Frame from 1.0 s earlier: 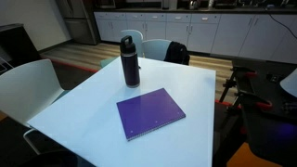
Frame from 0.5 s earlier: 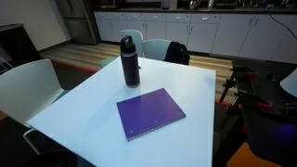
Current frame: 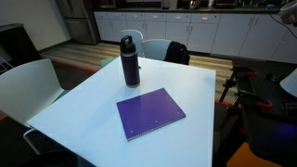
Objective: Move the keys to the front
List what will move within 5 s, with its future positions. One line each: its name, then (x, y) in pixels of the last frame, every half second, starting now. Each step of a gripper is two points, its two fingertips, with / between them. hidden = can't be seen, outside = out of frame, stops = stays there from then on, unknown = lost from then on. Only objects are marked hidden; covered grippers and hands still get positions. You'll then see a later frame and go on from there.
keys with red keychain: (135, 67) (135, 67) (135, 67) (135, 67) (135, 67) (135, 67) (135, 67) (135, 67) (137, 67) (139, 68) (154, 72)
gripper: outside outside outside (148, 33)/(136, 33) (147, 52)/(137, 54) (146, 54)/(137, 57) (146, 63)/(137, 67) (141, 67)/(135, 69) (138, 67)/(134, 69) (141, 67)/(137, 69) (157, 69)/(153, 71)

